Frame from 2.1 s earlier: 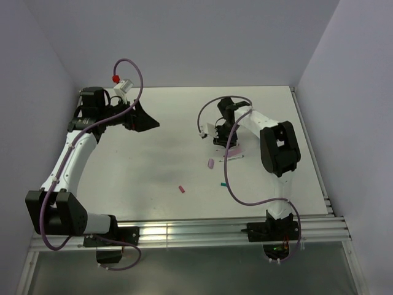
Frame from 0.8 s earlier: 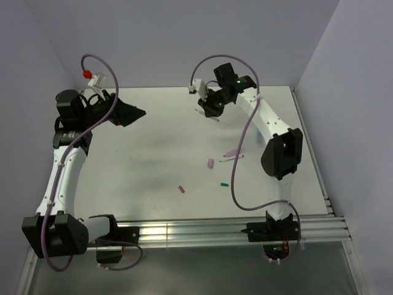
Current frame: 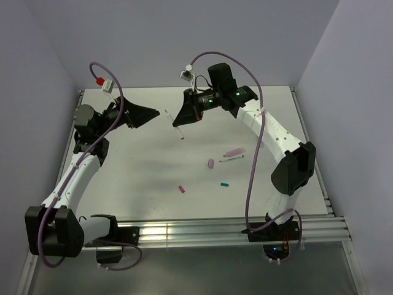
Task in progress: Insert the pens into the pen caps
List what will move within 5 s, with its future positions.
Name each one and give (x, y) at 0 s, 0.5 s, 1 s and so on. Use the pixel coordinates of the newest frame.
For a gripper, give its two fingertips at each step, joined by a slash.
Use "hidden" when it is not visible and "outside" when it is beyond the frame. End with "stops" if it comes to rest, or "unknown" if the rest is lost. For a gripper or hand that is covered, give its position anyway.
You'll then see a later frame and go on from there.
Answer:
white pen with red tip: (174, 125) (169, 127) (167, 128) (165, 128) (166, 130) (168, 133) (168, 133) (188, 124) (224, 122) (240, 126) (239, 129)
robot's left gripper: (155, 110)/(158, 111) (161, 112)/(163, 112) (165, 114)/(165, 114) (161, 115)/(161, 115) (163, 118)/(163, 118) (165, 120)/(164, 120) (165, 122)/(164, 118) (147, 120)/(152, 117) (174, 165)/(172, 177) (182, 184)/(176, 191) (185, 185)/(180, 190)
robot's right gripper: (173, 124)/(174, 124) (167, 126)/(167, 126) (166, 125)/(166, 125) (166, 134)/(170, 132) (165, 138)/(167, 140) (165, 137)/(166, 139) (165, 138)/(165, 139) (183, 132)/(183, 132) (226, 128)/(227, 128) (238, 133)/(240, 133) (238, 136)/(239, 136)

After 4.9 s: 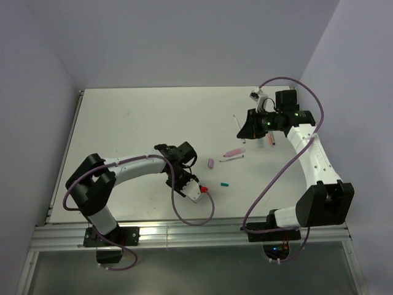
white pen with red tip: (239, 129) (238, 130) (220, 138) (200, 146) (192, 148) (187, 150) (185, 151) (185, 152) (185, 151) (183, 149) (181, 148)
small red pen cap: hidden hidden hidden (159, 135) (165, 136) stops
robot's left gripper: (185, 184)/(180, 190) (183, 190)/(181, 192) (175, 165)/(175, 165) (157, 134)/(157, 134) (164, 136)/(164, 136) (169, 138)/(169, 138) stops
robot's right gripper: (238, 136)/(239, 135) (238, 137)/(239, 136) (224, 139)/(225, 139) (201, 156)/(201, 154) (193, 155)/(194, 154) (190, 156)/(190, 155) (188, 158)/(189, 157) (188, 158)/(189, 157) (189, 158)/(189, 157) (187, 157)/(187, 155) (182, 154)/(183, 153)

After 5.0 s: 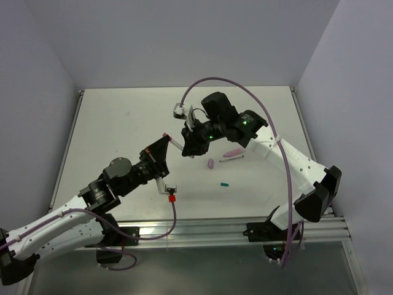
white pen with red tip: (181, 147) (181, 149) (181, 152) (179, 154) (178, 154) (173, 144) (174, 125) (177, 113) (179, 108) (176, 109) (165, 117)
small red pen cap: (167, 136) (167, 138) (166, 141) (166, 142) (162, 143) (160, 133) (163, 113) (167, 99) (170, 94) (166, 94) (154, 103)
robot's left gripper: (168, 138)/(168, 138) (167, 139)/(167, 139) (168, 142)/(168, 142) (167, 143)/(167, 143) (170, 145)/(168, 146) (175, 150)/(170, 154) (167, 154)/(161, 159) (143, 91)/(161, 113) (127, 83)/(141, 86) (139, 94)/(142, 93) (143, 92)/(142, 93)
robot's right gripper: (182, 154)/(183, 152) (182, 155)/(181, 154) (182, 158)/(182, 157) (180, 161)/(180, 160) (179, 160)/(179, 159) (176, 155)/(176, 154) (175, 127)/(175, 126) (187, 113)/(188, 111) (188, 111)/(188, 110) (174, 116)/(174, 115) (163, 128)/(164, 127)

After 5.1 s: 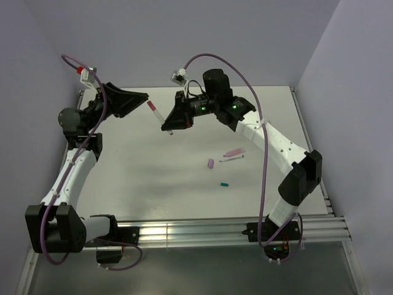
small red pen cap: (151, 106) (148, 108) (147, 109) (147, 110) (148, 109) (151, 110) (153, 110) (154, 109) (154, 109) (155, 110) (158, 111)
robot's left gripper: (147, 94)/(146, 95) (150, 96)/(150, 97) (151, 98)/(151, 98) (152, 101)/(151, 101) (153, 99)/(153, 100) (156, 99)/(156, 100) (159, 102)/(160, 102) (160, 101)/(160, 101) (158, 99)/(159, 99) (161, 102)/(161, 103) (163, 104)/(164, 104)
robot's right gripper: (161, 128)/(161, 127) (157, 130)/(158, 129) (156, 129)/(156, 128) (156, 132)/(157, 131) (156, 131)/(157, 130) (159, 129)/(159, 129) (162, 131)/(163, 130) (165, 128)/(165, 127) (163, 126)/(164, 125) (163, 130)/(164, 130) (169, 127)/(169, 127)

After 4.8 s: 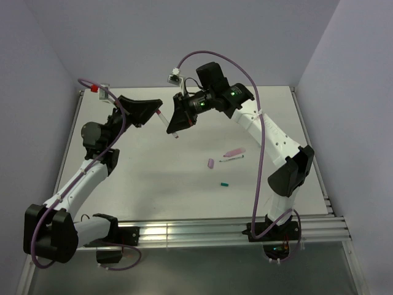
white pen with red tip: (167, 124) (170, 121) (171, 124) (170, 126) (168, 128) (169, 129) (179, 124) (181, 124) (179, 130) (175, 177) (183, 188)
robot's left gripper: (163, 103)/(163, 103) (163, 105)/(164, 105) (166, 109)/(166, 108) (167, 109)/(168, 109) (168, 108)/(169, 108) (168, 109)/(169, 109) (171, 112)/(171, 112) (172, 113)/(172, 113) (173, 113)/(173, 113) (174, 118)/(174, 117) (157, 124)/(158, 124)
robot's right gripper: (166, 129)/(167, 128) (171, 125)/(172, 124) (173, 128)/(174, 127) (169, 133)/(171, 131) (165, 133)/(166, 133) (164, 132)/(164, 131) (167, 120)/(167, 120) (170, 117)/(170, 116) (170, 118)/(171, 117) (171, 123)/(174, 120) (193, 139)/(199, 134)

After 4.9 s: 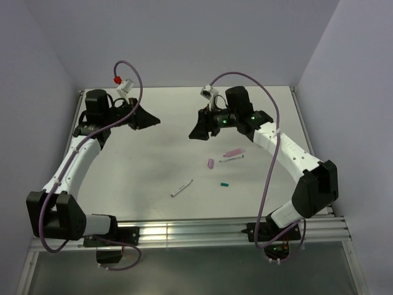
white pen with red tip: (182, 188) (185, 191) (185, 192) (185, 192) (185, 192) (184, 180) (179, 150) (177, 124) (177, 109) (184, 128) (192, 134)
robot's left gripper: (159, 121)/(160, 121) (168, 143)/(169, 143) (137, 129)/(138, 129) (123, 120)/(124, 120) (122, 124)/(123, 123) (121, 124)/(122, 123) (130, 137)/(130, 137) (136, 152)/(136, 152) (127, 108)/(127, 107) (135, 84)/(136, 86) (162, 163)/(162, 166)
robot's right gripper: (189, 136)/(196, 131) (196, 141)/(201, 137) (196, 183)/(198, 173) (182, 199)/(181, 187) (180, 200)/(178, 190) (173, 182)/(173, 182) (173, 141)/(173, 141) (174, 99)/(174, 99) (173, 94)/(173, 94) (180, 118)/(180, 118) (191, 123)/(191, 123)

